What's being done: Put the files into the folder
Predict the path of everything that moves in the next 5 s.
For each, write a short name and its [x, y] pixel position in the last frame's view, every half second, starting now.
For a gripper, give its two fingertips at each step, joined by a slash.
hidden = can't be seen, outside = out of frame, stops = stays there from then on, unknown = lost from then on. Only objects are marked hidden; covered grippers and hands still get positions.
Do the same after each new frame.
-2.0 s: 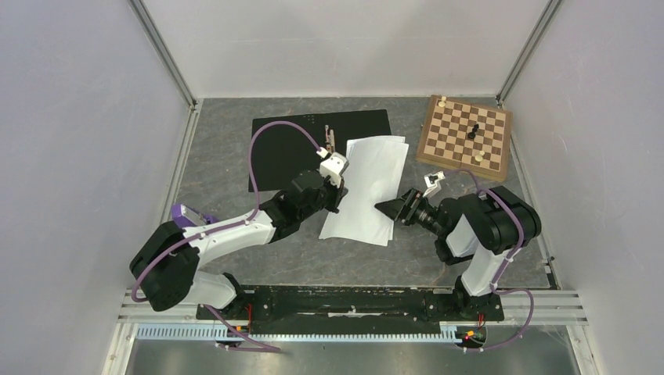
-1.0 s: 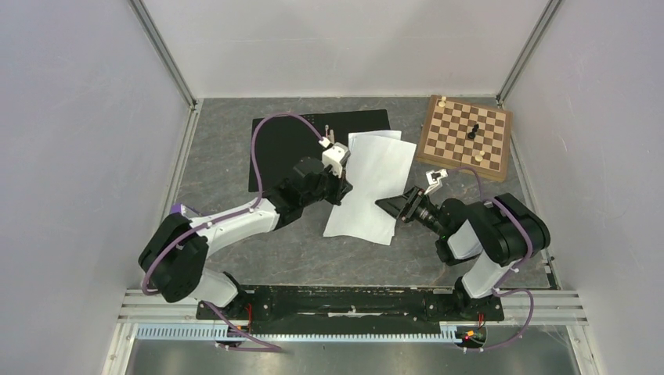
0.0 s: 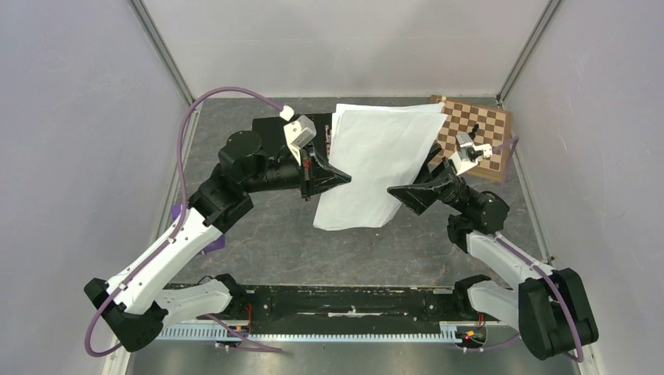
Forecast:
stack of white paper sheets: [376, 165] [379, 163] [383, 152] [420, 149] [417, 155] [416, 155] [416, 155] [416, 156] [414, 166] [410, 176] [395, 185]
teal folder with black interior: [323, 149] [323, 149] [323, 149] [323, 149] [323, 149] [322, 149] [322, 153] [324, 180] [336, 216] [336, 227] [335, 228]
left gripper: [352, 177]/[351, 180] [348, 166]/[347, 169] [351, 158]/[350, 160] [328, 138]/[334, 138] [330, 140]/[335, 140] [331, 142]/[336, 142] [329, 147]/[335, 147] [329, 175]/[335, 175] [343, 212]/[348, 212] [346, 223]/[352, 223] [338, 217]/[343, 215]
right gripper: [388, 189]/[392, 192] [394, 189]/[398, 193] [394, 148]/[398, 153] [414, 144]/[417, 148] [414, 148]/[417, 152] [413, 147]/[416, 151] [413, 147]/[416, 151] [414, 149]/[417, 153] [413, 157]/[416, 161] [409, 165]/[412, 169] [396, 172]/[400, 176]

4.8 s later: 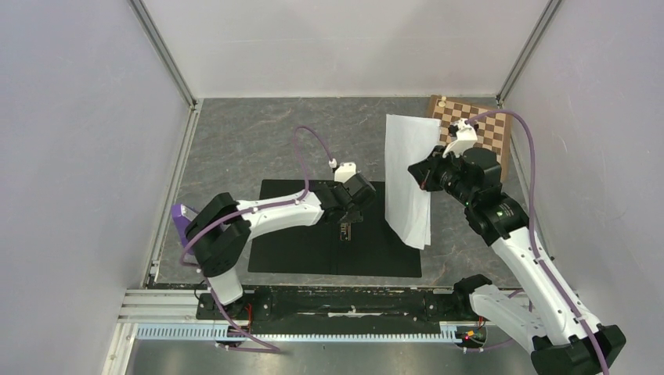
stack of white paper sheets: [410, 179] [363, 196] [380, 237] [385, 235] [385, 228] [388, 217] [387, 214] [381, 221] [377, 228] stops
left gripper: [348, 223]/[353, 223] [318, 204]/[322, 200] [311, 219]/[315, 215] [314, 229]/[319, 225] stops
right gripper: [408, 168]/[411, 172] [373, 181]/[377, 185] [395, 224]/[399, 227] [402, 225]/[405, 227] [398, 219]/[402, 221] [402, 207]/[405, 210] [404, 204]/[407, 206] [397, 213]/[400, 215] [391, 222]/[395, 222] [388, 224]/[393, 224] [387, 226]/[393, 224]

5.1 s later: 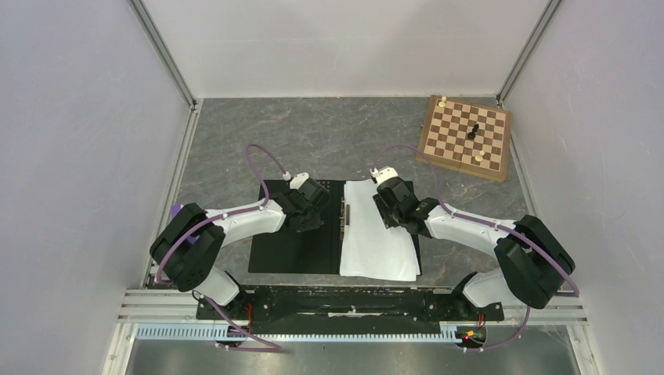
left gripper: [317, 228]/[322, 224] [317, 228]/[322, 224] [317, 228]/[322, 224] [317, 228]/[322, 224] [317, 228]/[322, 224] [317, 228]/[322, 224] [311, 232]/[315, 228] [300, 238]/[304, 234] stops
right gripper: [386, 227]/[393, 225] [386, 220]/[397, 217] [388, 215]/[400, 212] [390, 213]/[402, 212] [396, 221]/[409, 220] [388, 240]/[403, 239] [366, 230]/[378, 230] [346, 223]/[354, 224] [343, 223]/[351, 226] [344, 226]/[350, 229] [346, 227]/[350, 234]

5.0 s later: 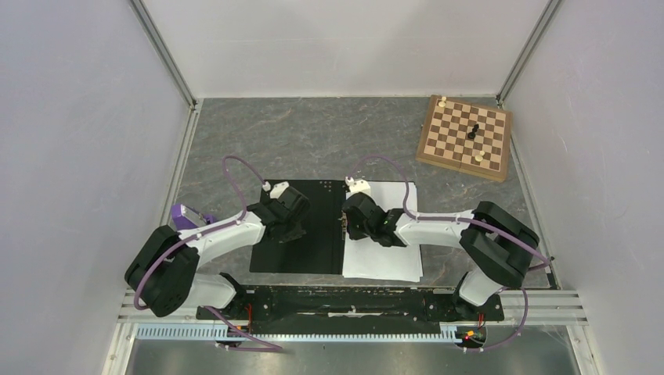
stack of white paper sheets: [382, 230] [385, 220] [391, 217] stops
left gripper: [301, 237]/[305, 233] [310, 221]/[315, 217] [325, 205]/[330, 202] [340, 191]/[347, 188] stops
right gripper: [345, 228]/[350, 234] [350, 221]/[354, 228] [356, 219]/[360, 226] [359, 221]/[363, 228] [357, 219]/[361, 226] [353, 220]/[358, 226] [350, 222]/[356, 227] [348, 227]/[354, 231] [352, 234]/[358, 238] stops

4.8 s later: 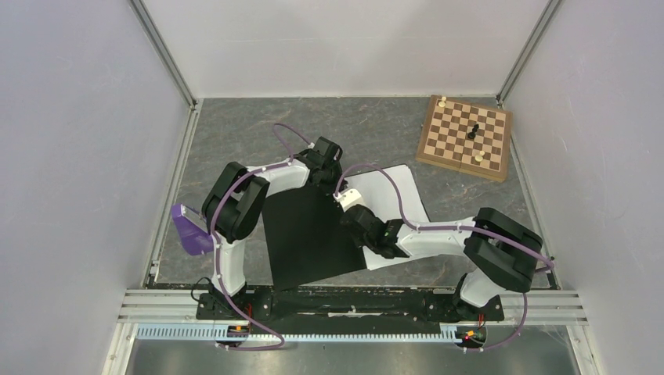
stack of white paper sheets: [392, 216] [390, 216] [389, 216] [389, 216] [389, 216] [389, 216] [388, 216] [387, 202] [390, 187] [394, 179] [389, 185]
teal folder with black interior: [345, 224] [343, 223] [342, 223] [342, 223] [342, 223] [342, 223] [342, 223] [341, 214] [343, 201] [348, 191] [346, 190]
left gripper: [338, 192]/[344, 189] [336, 191]/[342, 188] [335, 189]/[341, 185] [328, 182]/[339, 176] [296, 190]/[309, 182] [270, 201]/[284, 191] [262, 203]/[277, 192] [260, 206]/[275, 193] [252, 211]/[265, 198] [256, 217]/[263, 207] [267, 207]/[270, 201]
right gripper: [353, 237]/[359, 242] [350, 235]/[356, 240] [349, 234]/[355, 239] [345, 231]/[352, 235] [342, 228]/[348, 232] [340, 228]/[347, 232] [339, 228]/[345, 232] [341, 215]/[347, 219] [347, 200]/[353, 203] [355, 191]/[362, 194] [354, 193]/[360, 197]

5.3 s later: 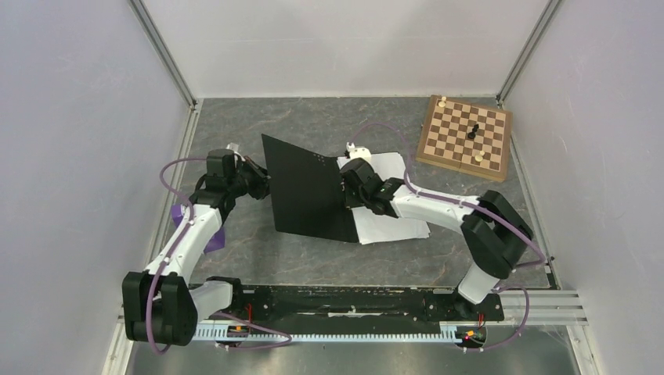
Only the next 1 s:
stack of white paper sheets: [383, 198] [370, 208] [368, 209]
teal folder with black interior: [342, 194] [347, 202] [360, 206]
left gripper: [269, 192]/[271, 184] [305, 188]/[308, 184] [342, 197]/[346, 194]
right gripper: [347, 203]/[353, 206] [344, 196]/[352, 204] [374, 187]/[379, 200]

